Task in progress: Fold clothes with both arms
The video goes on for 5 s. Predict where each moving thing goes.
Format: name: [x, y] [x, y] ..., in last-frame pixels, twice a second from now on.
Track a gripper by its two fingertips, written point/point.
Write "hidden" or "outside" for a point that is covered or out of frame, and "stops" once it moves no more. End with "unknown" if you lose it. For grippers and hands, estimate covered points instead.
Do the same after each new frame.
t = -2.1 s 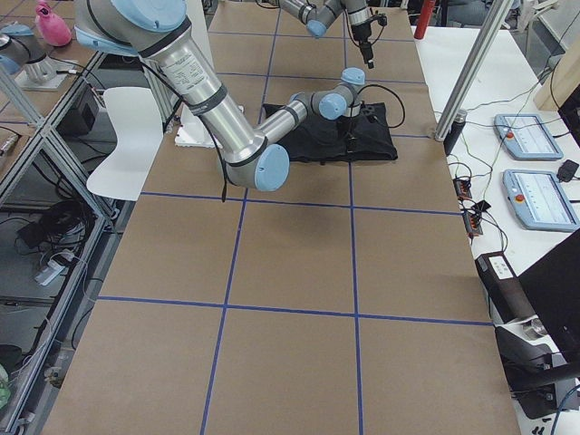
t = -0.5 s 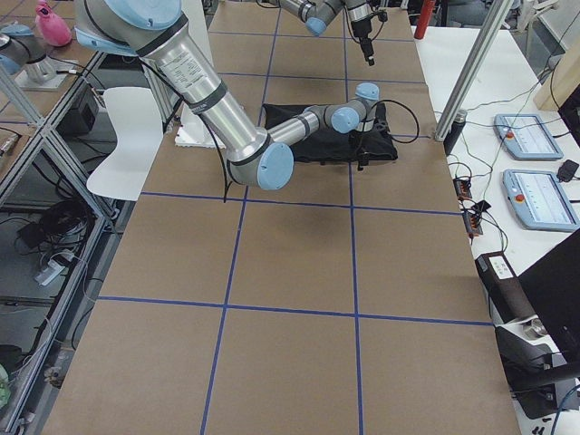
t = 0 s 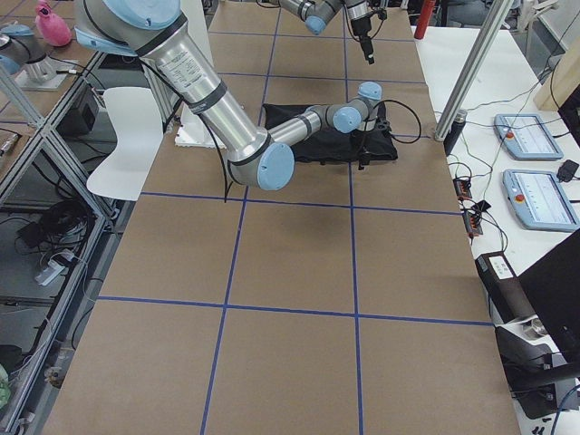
robot's left gripper: [368, 60]/[371, 64] [355, 55]/[358, 59] [325, 65]/[328, 68] [295, 82]/[299, 84] [275, 95]/[278, 98] [264, 101]/[267, 105] [263, 104]/[267, 109] stops
robot's right gripper: [353, 154]/[360, 169] [347, 143]/[353, 159] [327, 134]/[330, 153] [312, 126]/[312, 146] [304, 123]/[304, 144] stops

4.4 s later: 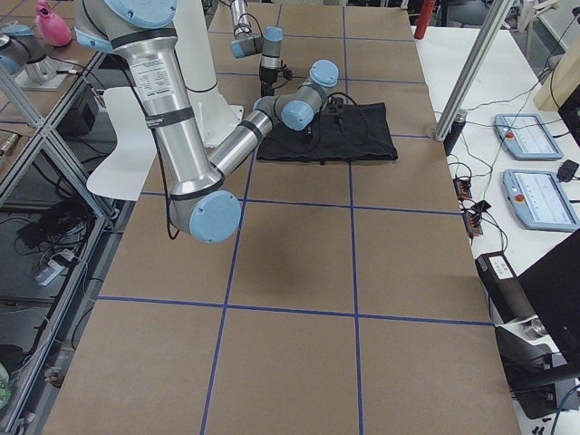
robot's right gripper: [304, 121]/[304, 142] [304, 121]/[304, 142] [304, 121]/[304, 142] [304, 121]/[303, 142] [296, 118]/[293, 138] [280, 126]/[277, 143] [274, 136]/[272, 151] [271, 139]/[269, 154] [269, 140]/[266, 155] stops

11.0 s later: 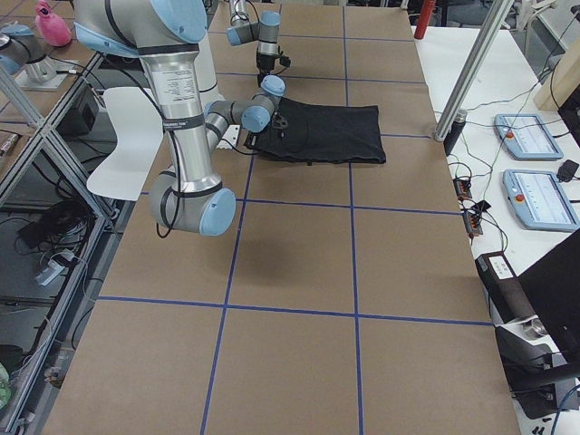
black garment: [316, 132] [314, 132] [313, 131] [316, 130] [324, 129] [331, 127] [336, 127] [339, 129] stops
robot's left gripper: [263, 100]/[263, 100] [253, 100]/[253, 100] [260, 89]/[260, 89] [281, 83]/[282, 83] [309, 88]/[309, 88] [330, 86]/[330, 86] [345, 90]/[346, 90] [351, 89]/[351, 89] [354, 92]/[355, 92] [360, 95]/[360, 95] [366, 97]/[367, 97]
robot's right gripper: [249, 148]/[249, 148] [243, 144]/[243, 144] [256, 139]/[256, 140] [278, 130]/[278, 131] [305, 122]/[305, 123] [333, 126]/[333, 127] [345, 128]/[345, 128] [349, 129]/[349, 130] [355, 137]/[354, 137] stops

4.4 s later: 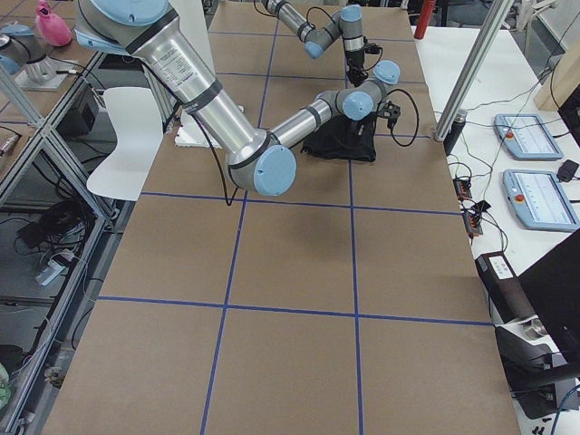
robot's left gripper: [359, 95]/[359, 95] [365, 96]/[365, 96] [370, 100]/[370, 100] [372, 96]/[377, 97] [375, 85]/[388, 87] stops
robot's right gripper: [356, 136]/[356, 137] [356, 137]/[356, 137] [358, 137]/[357, 137] [364, 134]/[361, 143] [366, 127]/[360, 143] [351, 114]/[350, 131] [341, 119]/[346, 135] [342, 130]/[349, 143] [342, 137]/[347, 146] [341, 141]/[344, 146] [342, 144]/[345, 149]

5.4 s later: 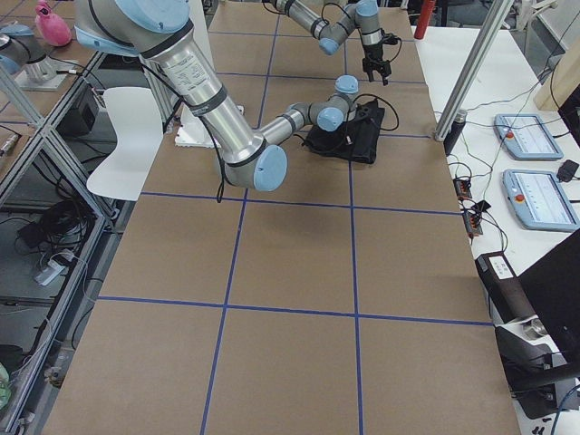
robot's left gripper: [372, 82]/[385, 85] [372, 82]/[385, 85] [372, 82]/[385, 85] [372, 82]/[385, 85] [373, 82]/[385, 85] [373, 82]/[385, 85] [371, 85]/[384, 89] [373, 94]/[385, 98] [376, 99]/[387, 102] [374, 104]/[384, 108] [377, 107]/[381, 108]
robot's right gripper: [342, 146]/[344, 151] [344, 148]/[344, 148] [353, 139]/[353, 139] [363, 140]/[363, 141] [366, 147]/[366, 148] [368, 148]/[370, 152] [370, 135]/[376, 151] [373, 131]/[379, 148] stops

